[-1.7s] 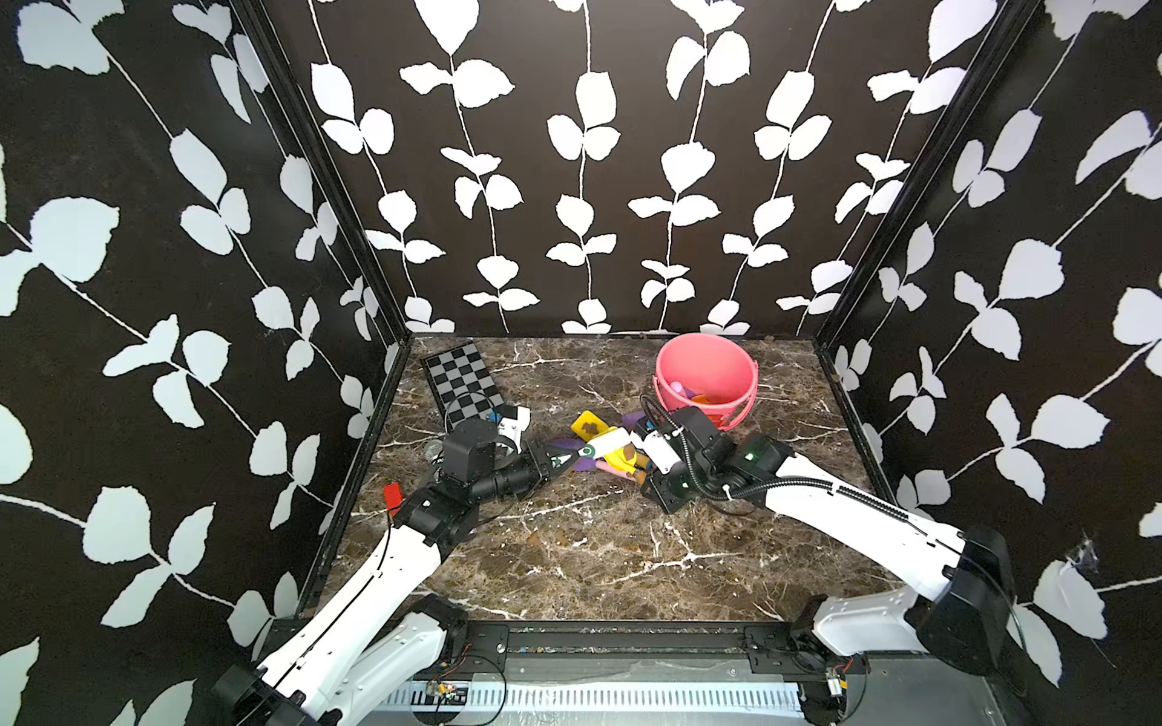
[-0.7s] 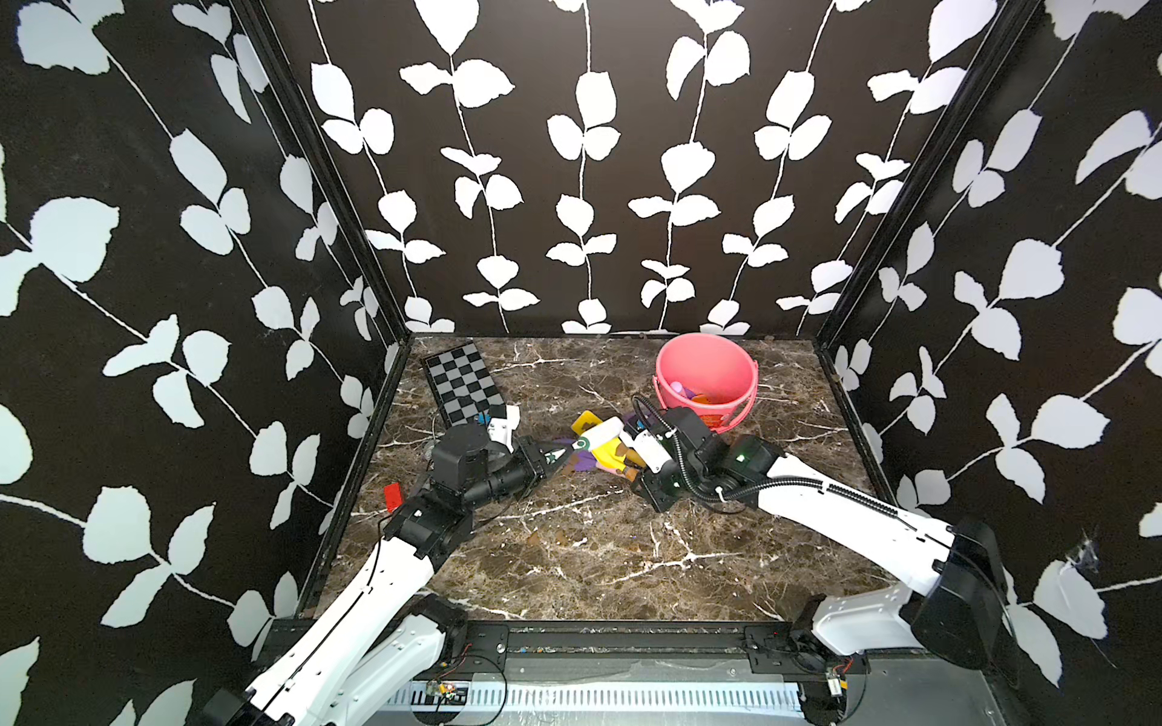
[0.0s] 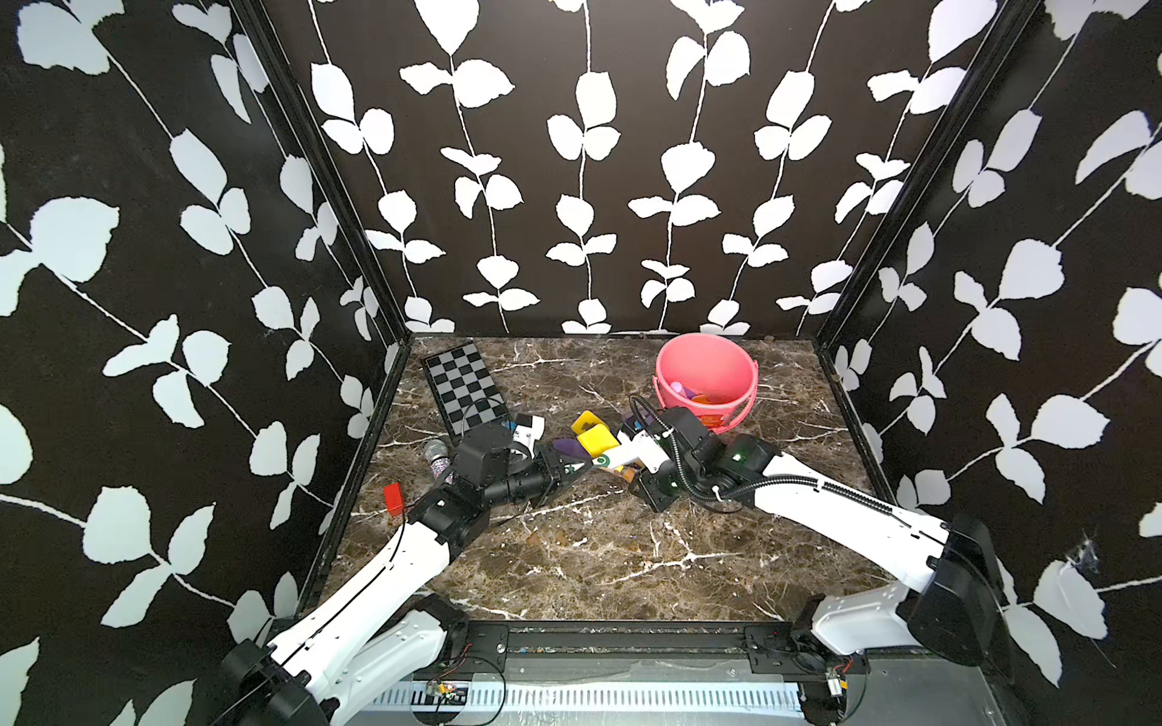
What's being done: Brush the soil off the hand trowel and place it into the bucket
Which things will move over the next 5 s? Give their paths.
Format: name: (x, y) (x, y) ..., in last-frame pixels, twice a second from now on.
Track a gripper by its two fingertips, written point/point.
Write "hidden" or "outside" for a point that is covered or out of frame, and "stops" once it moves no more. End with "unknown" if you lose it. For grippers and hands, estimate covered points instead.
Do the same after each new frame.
white and green brush: (605, 459) (597, 462) (591, 465) (589, 467) (584, 458) (577, 461) (580, 463) (572, 460) (560, 456) (576, 460) (539, 439)
yellow trowel with orange handle: (616, 459) (626, 473) (635, 486) (632, 484) (630, 482) (626, 480) (625, 479) (626, 480) (626, 480) (622, 477) (630, 469)
robot's left gripper: (588, 466)/(590, 464) (569, 461)/(571, 458) (576, 473)/(578, 471) (575, 476)/(577, 474) (561, 464)/(562, 462) (562, 470)/(564, 468) (555, 455)/(556, 453) (560, 471)/(561, 469) (542, 457)/(543, 455) (562, 473)/(563, 471) (520, 444)/(522, 442)
robot's right gripper: (630, 490)/(636, 485) (644, 502)/(649, 497) (647, 510)/(653, 505) (644, 508)/(650, 503) (646, 506)/(652, 501) (636, 502)/(642, 497) (645, 505)/(651, 500) (636, 502)/(642, 496) (646, 505)/(652, 500) (633, 495)/(638, 489) (643, 497)/(649, 492)

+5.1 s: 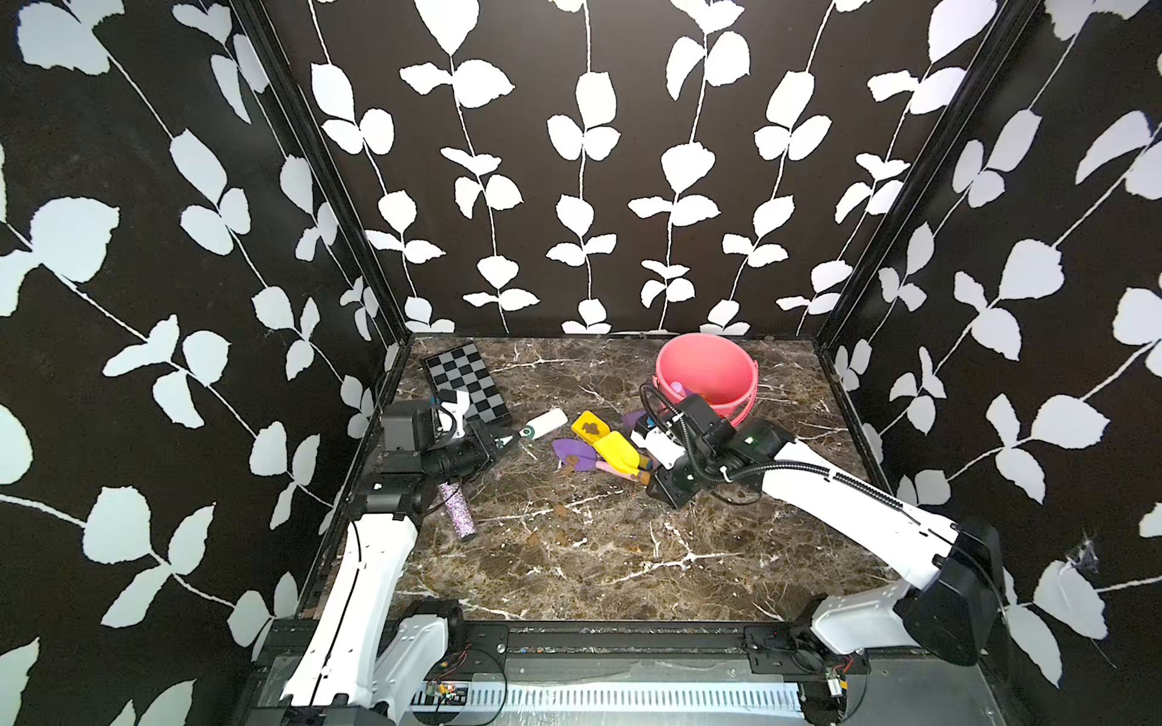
white and green brush: (528, 432) (559, 483) (588, 497) (585, 495) (572, 488) (583, 492) (579, 491) (571, 489) (563, 490) (561, 493) (550, 487)
yellow trowel with orange handle: (634, 466) (628, 463) (615, 476) (612, 476) (619, 470) (617, 479) (622, 481) (626, 489) (627, 495) stops
robot's left gripper: (516, 438)/(518, 436) (548, 487)/(551, 489) (585, 507)/(587, 511) (574, 489)/(575, 493) (559, 487)/(559, 491) (578, 497)/(578, 501) (566, 483)/(566, 488) (574, 493)/(573, 497) (552, 483)/(551, 487) (568, 497)/(566, 501) (558, 492)/(557, 496)
robot's right gripper: (648, 492)/(655, 488) (634, 483)/(640, 483) (613, 493)/(619, 494) (610, 490)/(615, 491) (620, 487)/(626, 489) (617, 494)/(622, 495) (625, 496)/(631, 498) (623, 503)/(628, 504) (636, 511)/(642, 512) stops

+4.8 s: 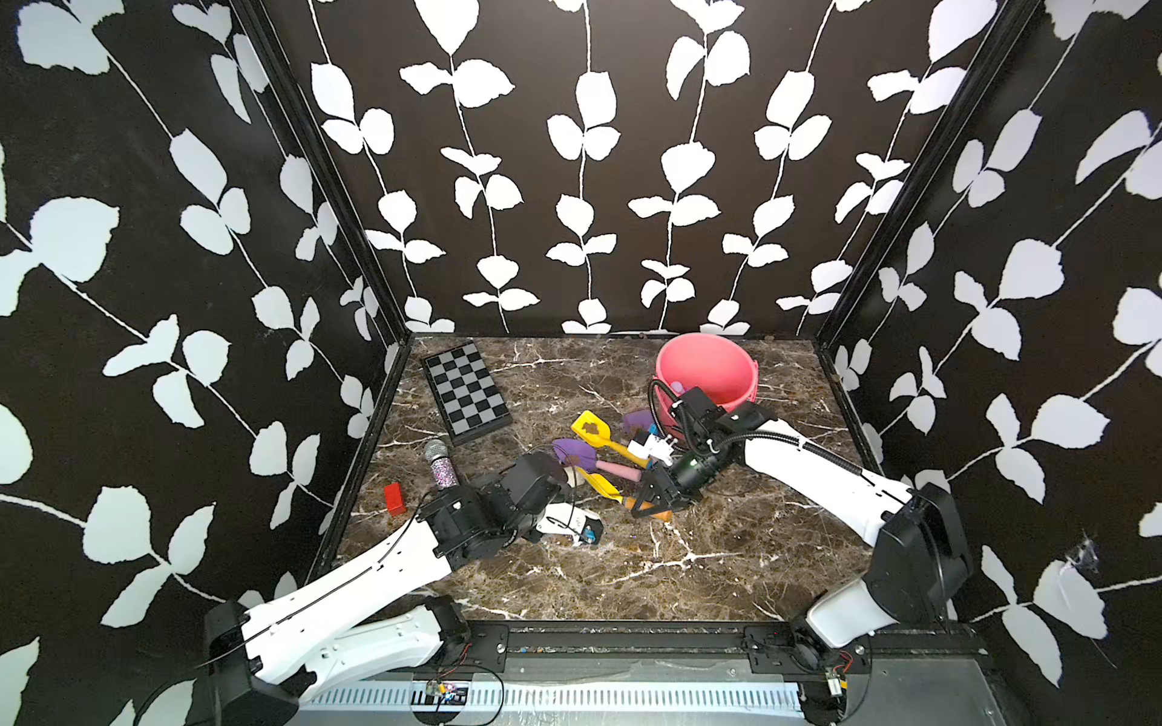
white and green brush: (552, 490) (548, 482) (544, 474) (552, 464) (575, 445) (579, 441) (579, 441) (570, 440) (533, 434) (510, 432) (508, 437)
yellow trowel with orange handle: (628, 497) (632, 497) (635, 497) (656, 440) (699, 386) (704, 378) (703, 387) (706, 396) hidden (708, 399) (708, 399)
robot's left gripper: (554, 488)/(553, 492) (575, 500)/(574, 504) (544, 479)/(543, 483) (550, 461)/(551, 465) (575, 453)/(577, 457) (573, 456)/(575, 459) (571, 456)/(573, 459) (566, 451)/(569, 455) (521, 436)/(524, 438) (506, 438)/(510, 438) (504, 442)/(507, 442)
robot's right gripper: (635, 514)/(640, 515) (628, 505)/(633, 506) (642, 516)/(647, 516) (683, 422)/(689, 421) (722, 397)/(730, 394) (710, 392)/(717, 389) (709, 398)/(719, 394) (706, 388)/(722, 382) (670, 415)/(689, 404) (603, 475)/(619, 461) (597, 475)/(611, 463)

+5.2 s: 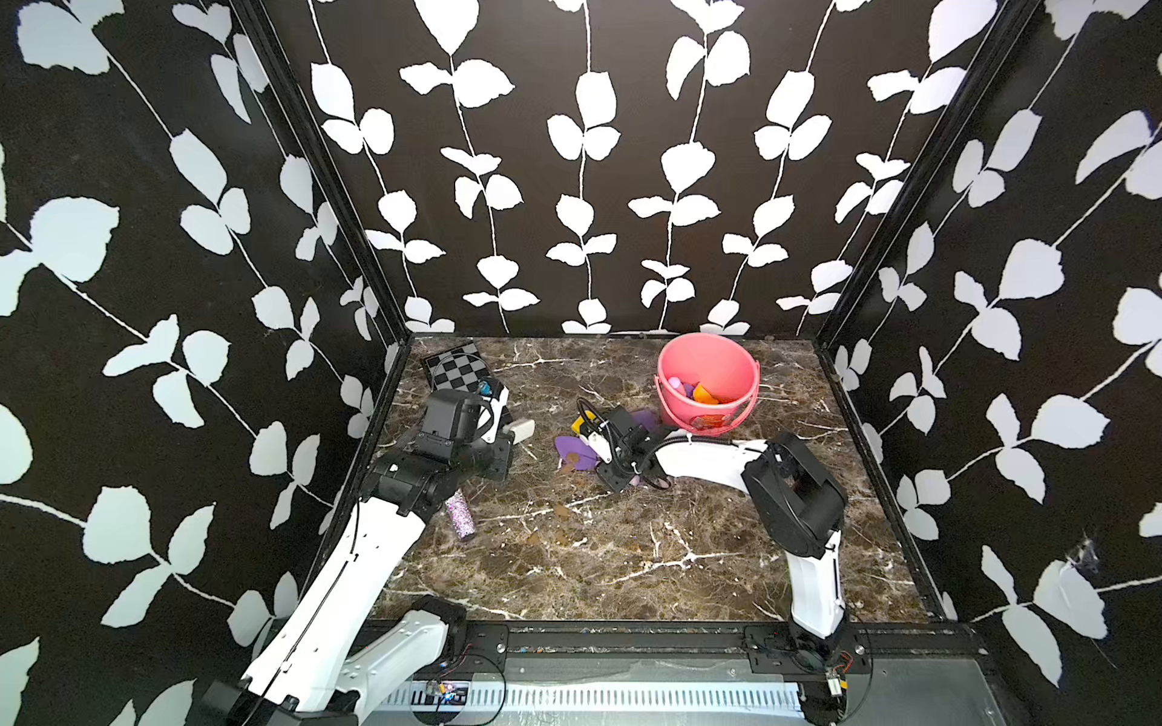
white and green brush: (508, 437) (508, 438) (508, 439) (535, 425) (563, 415) (587, 434) (593, 448) (584, 447) (587, 455) (578, 447) (575, 451)
pointed purple trowel with pink handle: (596, 459) (601, 463) (606, 466) (634, 453) (653, 448) (637, 454) (629, 456) (634, 463) (633, 466) stops
robot's left gripper: (504, 442)/(508, 443) (505, 445)/(508, 446) (505, 445)/(508, 446) (518, 437)/(522, 438) (547, 417)/(549, 417) (578, 459)/(580, 457) (581, 460)/(583, 458) (561, 453)/(563, 451) (581, 465)/(582, 463) (549, 447)/(550, 445) (583, 472)/(584, 470)
robot's right gripper: (601, 479)/(612, 468) (607, 482)/(614, 476) (615, 489)/(621, 483) (636, 486)/(642, 480) (670, 474)/(677, 469) (646, 482)/(653, 477) (636, 480)/(643, 475) (648, 485)/(655, 480) (645, 488)/(652, 483) (654, 493)/(661, 487) (638, 493)/(645, 487)

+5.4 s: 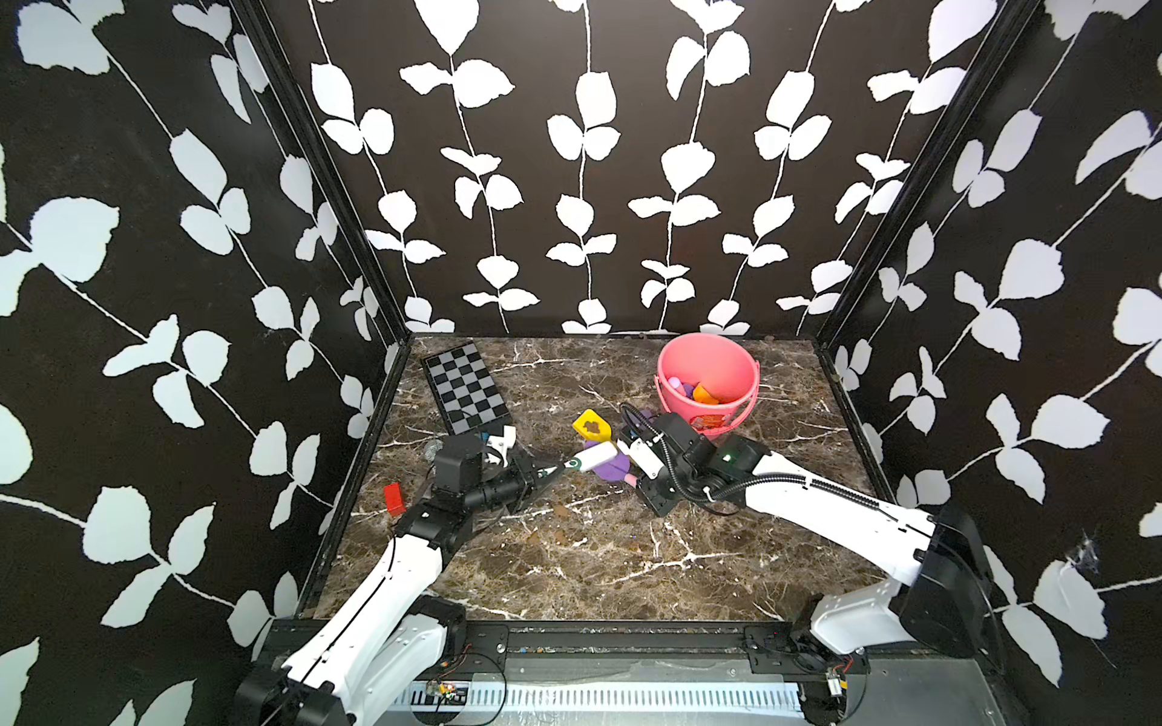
white and green brush: (577, 463) (561, 448) (588, 468) (555, 450) (534, 451) (554, 473) (580, 484) stops
robot's left gripper: (560, 469)/(561, 466) (546, 456)/(546, 454) (571, 476)/(572, 474) (532, 456)/(532, 454) (511, 452)/(514, 452) (544, 477)/(546, 479) (581, 487)/(583, 491) (573, 479)/(574, 483) (562, 482)/(563, 486) (573, 480)/(574, 485) (546, 467)/(547, 471)
robot's right gripper: (638, 492)/(645, 486) (643, 492)/(650, 486) (636, 491)/(643, 485) (641, 491)/(648, 485) (658, 469)/(666, 467) (637, 467)/(643, 468) (614, 473)/(620, 474) (616, 478)/(622, 479) (622, 476)/(628, 478) (619, 486)/(625, 487) (628, 489)/(633, 491)

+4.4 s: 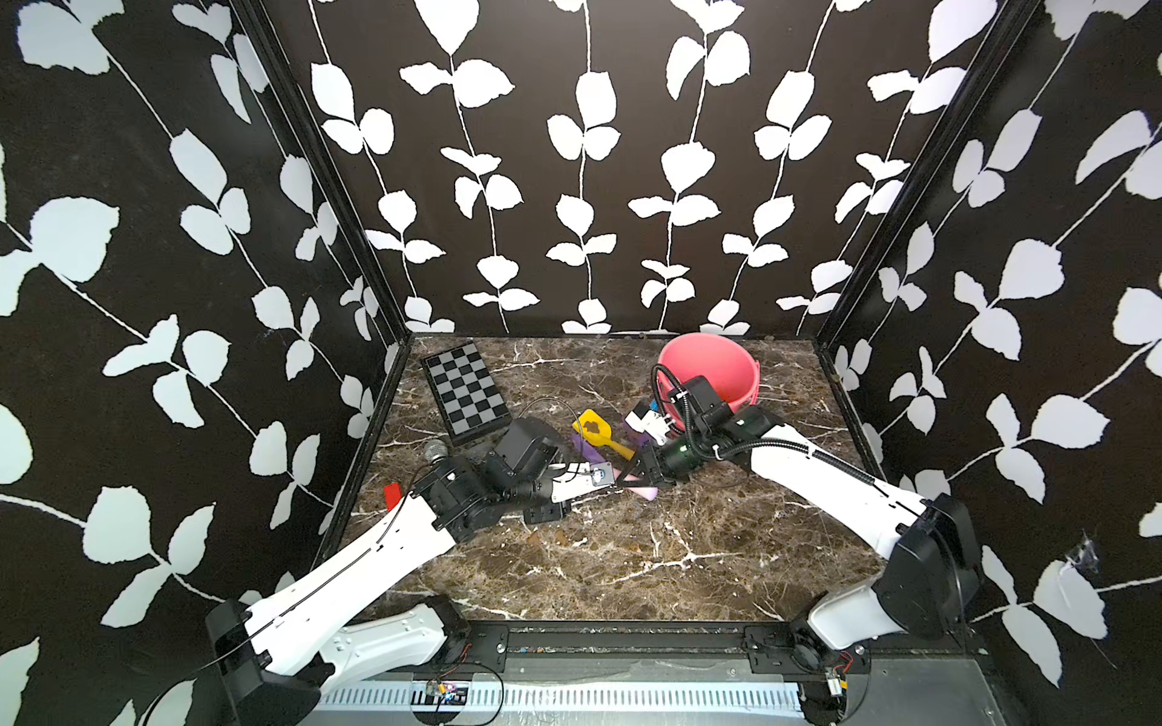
white and green brush: (583, 481) (580, 482) (577, 482) (574, 484) (571, 488) (556, 475) (540, 457) (552, 446) (566, 444) (581, 443) (554, 438)
pointed purple trowel with pink handle: (616, 470) (616, 470) (617, 470) (618, 471) (621, 473) (634, 466) (654, 449) (684, 396) (696, 390) (708, 385) hidden
robot's left gripper: (574, 481)/(574, 485) (550, 468)/(550, 472) (575, 489)/(575, 493) (554, 474)/(554, 478) (559, 488)/(558, 492) (554, 477)/(553, 481) (532, 462)/(533, 466) (553, 459)/(555, 463) (571, 453)/(573, 456) stops
robot's right gripper: (619, 484)/(625, 486) (625, 489)/(630, 491) (623, 484)/(628, 486) (627, 488)/(632, 490) (629, 487)/(634, 489) (631, 498)/(636, 500) (659, 467)/(664, 469) (712, 399)/(722, 397) (718, 397)/(727, 395) (709, 395)/(718, 394) (706, 392)/(723, 388)

